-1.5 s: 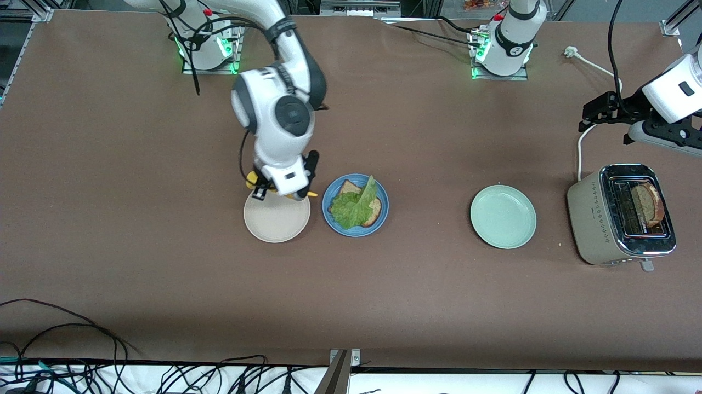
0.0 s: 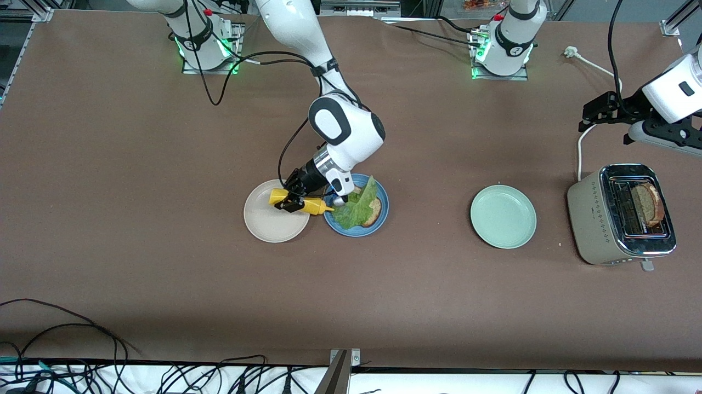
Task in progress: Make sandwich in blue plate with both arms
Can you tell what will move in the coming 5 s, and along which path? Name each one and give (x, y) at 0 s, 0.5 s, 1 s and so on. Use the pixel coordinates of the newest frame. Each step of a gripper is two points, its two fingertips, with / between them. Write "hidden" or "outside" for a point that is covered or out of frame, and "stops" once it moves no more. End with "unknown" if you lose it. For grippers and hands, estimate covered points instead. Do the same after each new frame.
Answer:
yellow mustard bottle: (298, 201) (276, 201) (253, 201) (231, 201) (227, 203) (222, 205) (218, 206) stops
robot's right gripper: (276, 208)/(276, 202) (277, 212)/(278, 206) (257, 203)/(261, 195) (235, 199)/(236, 190) (224, 209)/(223, 200) (235, 213)/(234, 205) (235, 215)/(233, 204) (194, 223)/(190, 195) (125, 212)/(126, 179) (117, 193)/(134, 163) (119, 177)/(150, 157)

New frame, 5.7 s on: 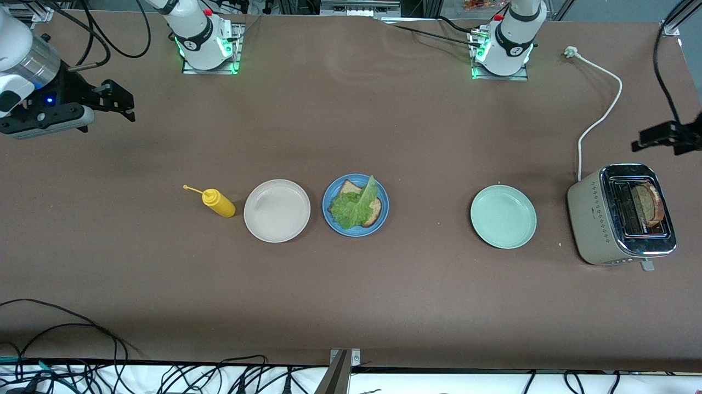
toasted bread slice: (646, 205) (646, 205) (646, 205) (647, 205) (645, 201) (595, 191) (545, 180) (497, 173) (453, 170) (419, 173) (395, 183)
robot's left gripper: (635, 148)/(674, 151) (653, 194)/(691, 195) (644, 206)/(673, 207) (653, 208)/(658, 208) (660, 203)/(663, 203) (661, 179)/(665, 180) (582, 177)/(586, 178) (507, 170)/(510, 171) (464, 171)/(466, 172) (435, 174)/(437, 175) (408, 189)/(409, 190)
robot's right gripper: (87, 128)/(131, 119) (77, 118)/(122, 111) (58, 128)/(102, 125) (41, 151)/(85, 151) (47, 146)/(91, 144) (46, 144)/(90, 143) (42, 143)/(86, 143) (38, 143)/(82, 143) stops

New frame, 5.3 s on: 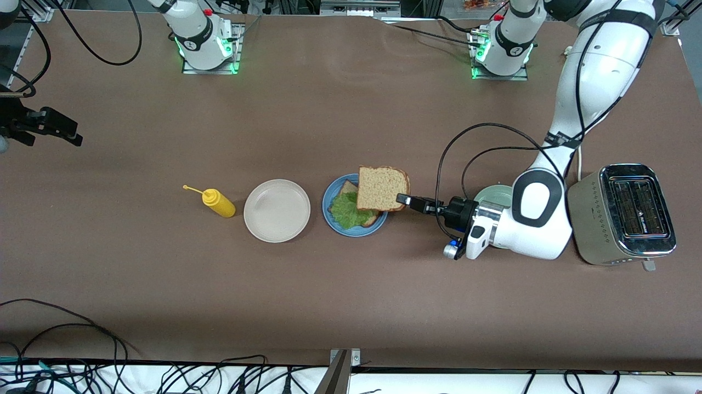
toasted bread slice: (383, 188) (371, 196) (365, 200) (363, 200) (358, 196) stops
robot's left gripper: (398, 196)/(399, 196) (385, 204)/(386, 204) (381, 207)/(382, 206) (379, 208)/(380, 208) (373, 200)/(374, 200) (367, 199)/(369, 200) (381, 204)/(389, 208) (400, 206)/(417, 210) (428, 210)/(455, 214) (475, 217)/(508, 222) (536, 186)/(577, 190)

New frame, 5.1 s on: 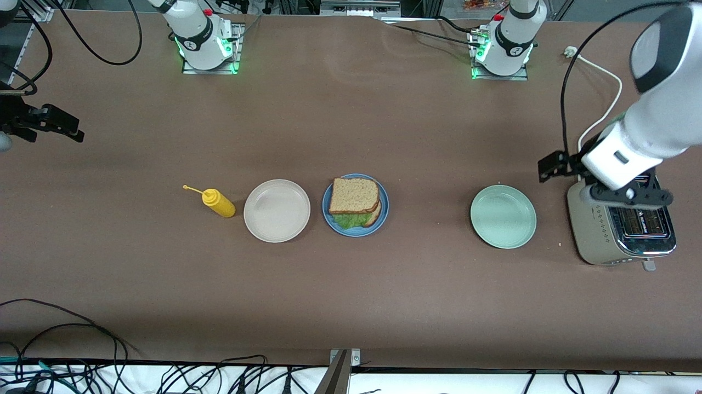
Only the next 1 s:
robot's left gripper: (541, 178)/(584, 182) (556, 130)/(600, 133) (562, 127)/(606, 132)

